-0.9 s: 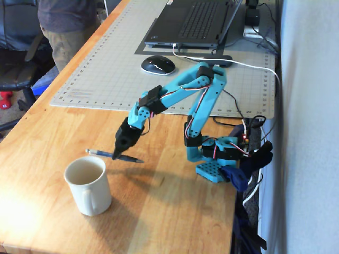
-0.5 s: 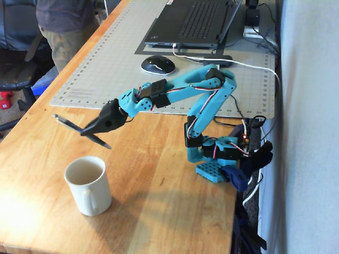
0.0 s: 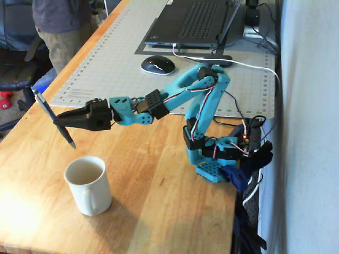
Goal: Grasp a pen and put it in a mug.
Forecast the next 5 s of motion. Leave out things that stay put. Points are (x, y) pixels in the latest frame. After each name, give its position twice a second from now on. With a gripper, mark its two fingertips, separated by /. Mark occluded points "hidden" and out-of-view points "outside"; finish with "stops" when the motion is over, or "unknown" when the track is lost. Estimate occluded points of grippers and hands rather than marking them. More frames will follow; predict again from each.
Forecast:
blue and silver pen: (55, 119) (67, 147) (76, 180) (79, 181) stops
gripper: (53, 121)/(53, 120) (65, 150)/(65, 148) (71, 166)/(70, 162) (69, 152)/(66, 142) (91, 151)/(85, 137) (119, 135)/(114, 130) (147, 136)/(142, 132) (154, 143)/(152, 141) (154, 144)/(152, 142) (154, 153)/(151, 151) (154, 153)/(152, 152)

